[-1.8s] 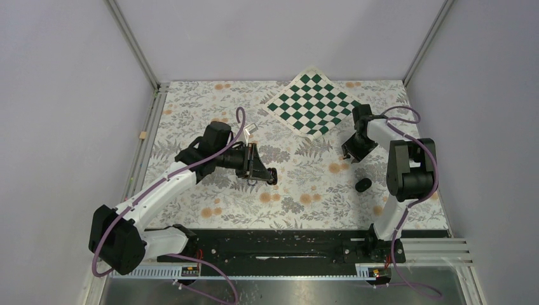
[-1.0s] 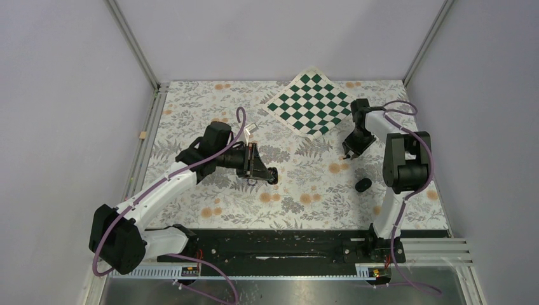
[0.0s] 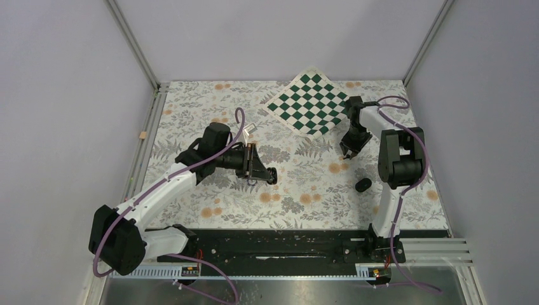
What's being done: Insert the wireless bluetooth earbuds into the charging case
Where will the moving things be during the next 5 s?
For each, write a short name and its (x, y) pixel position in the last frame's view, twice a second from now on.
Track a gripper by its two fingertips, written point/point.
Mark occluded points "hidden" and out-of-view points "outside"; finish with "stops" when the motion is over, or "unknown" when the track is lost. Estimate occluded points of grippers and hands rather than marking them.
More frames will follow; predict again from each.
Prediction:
robot's right gripper: (346, 155)/(351, 158) (345, 156)/(350, 159) (342, 147)/(351, 154) (340, 155)/(343, 163) (347, 155)/(348, 161) (346, 153)/(348, 158) (344, 148)/(346, 153) (344, 150)/(348, 155) (348, 138)/(358, 140) (349, 158)/(358, 155) (346, 157)/(354, 153)

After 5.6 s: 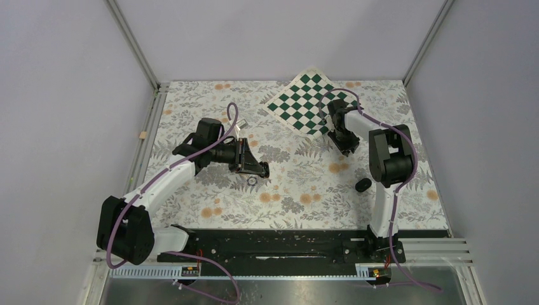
black charging case with open lid: (264, 169) (264, 169) (264, 169) (264, 169) (264, 169) (264, 169) (264, 169) (264, 168) (259, 165) (254, 163) (253, 163)
robot's left gripper: (262, 172)/(264, 171) (262, 171)/(264, 171) (262, 171)/(264, 170) (262, 171)/(264, 170) (262, 171)/(264, 170) (262, 171)/(264, 170) (262, 170)/(264, 170) (263, 171)/(265, 170) (260, 166)/(262, 165) (253, 166)/(255, 165) (252, 166)/(255, 164)
robot's right gripper: (348, 155)/(353, 152) (347, 155)/(353, 151) (347, 155)/(353, 151) (346, 156)/(352, 151) (346, 156)/(351, 151) (346, 153)/(349, 151) (346, 153)/(348, 151) (337, 152)/(339, 151) (310, 183)/(311, 182) (304, 185)/(313, 181) (302, 183)/(317, 181)

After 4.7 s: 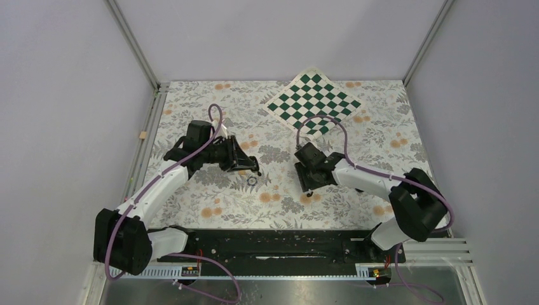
black charging case with open lid: (253, 163) (253, 163) (253, 163) (253, 163) (253, 163) (254, 164) (256, 166) (261, 172) (276, 180) (283, 174) (286, 170)
first black earbud: (309, 194) (310, 197) hidden hidden hidden hidden hidden hidden hidden (295, 186) (292, 178)
robot's left gripper: (252, 166)/(255, 165) (252, 166)/(255, 164) (252, 166)/(255, 164) (252, 166)/(255, 164) (253, 166)/(255, 164) (253, 166)/(255, 164) (255, 169)/(257, 167) (259, 174)/(262, 173) (276, 182)/(279, 182) (282, 176)/(284, 176) (284, 172)/(286, 173)
robot's right gripper: (305, 188)/(315, 184) (306, 184)/(317, 185) (309, 200)/(317, 201) (311, 198)/(315, 199) (317, 197)/(327, 199) (319, 198)/(326, 200) (319, 197)/(327, 198) (321, 196)/(324, 197) (309, 195)/(312, 194) (298, 189)/(300, 190) (291, 178)/(293, 180)

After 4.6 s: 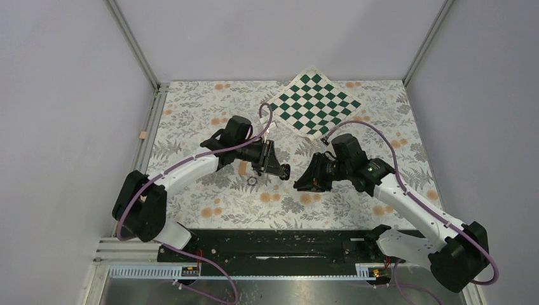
black charging case with open lid: (285, 172) (286, 169) (286, 169) (286, 169) (286, 167) (286, 166) (286, 164) (284, 163) (283, 162) (280, 159) (277, 157)
first black earbud: (295, 186) (291, 176) (291, 174) (291, 171) (291, 173) stops
robot's left gripper: (283, 174)/(285, 174) (284, 172)/(285, 173) (283, 171)/(284, 172) (283, 171)/(284, 172) (284, 169)/(285, 170) (284, 168)/(286, 168) (284, 167)/(286, 168) (282, 167)/(284, 168) (281, 165)/(283, 166) (279, 165)/(281, 167) (276, 161)/(278, 164)
robot's right gripper: (295, 186)/(297, 188) (291, 176)/(291, 178) (293, 166)/(293, 169) (293, 169)/(293, 172) (293, 175)/(293, 177) (290, 174)/(290, 176) (289, 173)/(289, 176) (288, 172)/(289, 175) (287, 173)/(288, 176) (287, 172)/(287, 175) (290, 177)/(290, 180)

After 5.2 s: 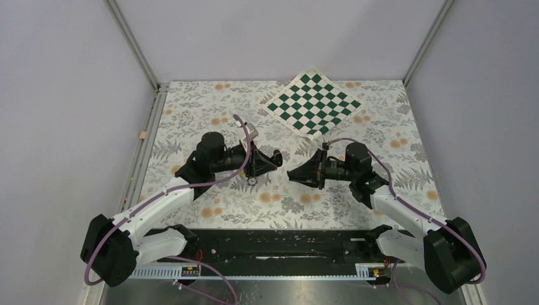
first black earbud: (288, 173) (284, 171) (280, 166) stops
robot's right gripper: (289, 174)/(289, 177) (285, 172)/(286, 175) (281, 167)/(281, 170) (279, 166)/(280, 169) (279, 165)/(279, 168) (278, 165)/(278, 168) (278, 168)/(279, 171) (279, 169)/(279, 172) (283, 173)/(283, 175) (280, 169)/(281, 171) (279, 168)/(280, 171)

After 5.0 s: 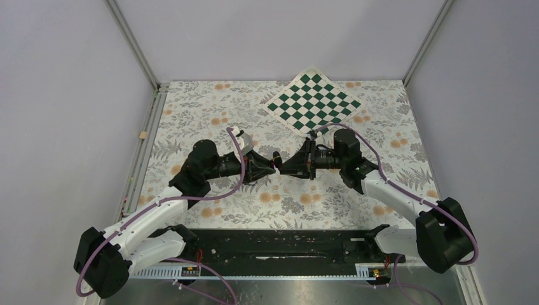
black charging case with open lid: (276, 160) (275, 160) (275, 156) (272, 148) (255, 157) (235, 171) (234, 173) (236, 173) (241, 173) (234, 164) (229, 158)
second black earbud: hidden hidden hidden (259, 174) (259, 174) (259, 174) (259, 174) (259, 174) (251, 136) (246, 104) (245, 95)
robot's left gripper: (274, 165)/(276, 169) (275, 165)/(276, 170) (276, 166)/(277, 170) (277, 158)/(279, 160) (247, 157)/(249, 156) (233, 174)/(236, 173) (233, 176)/(236, 174) (234, 176)/(236, 175) (238, 177)/(241, 176) (231, 166)/(234, 165) (229, 160)/(232, 158)
robot's right gripper: (279, 168)/(280, 171) (278, 166)/(279, 169) (277, 160)/(279, 170) (291, 169)/(295, 183) (295, 195)/(310, 194) (267, 178)/(277, 177) (259, 176)/(267, 175) (258, 174)/(262, 173) (268, 175)/(268, 175) (286, 176)/(289, 176) (292, 176)/(297, 176)

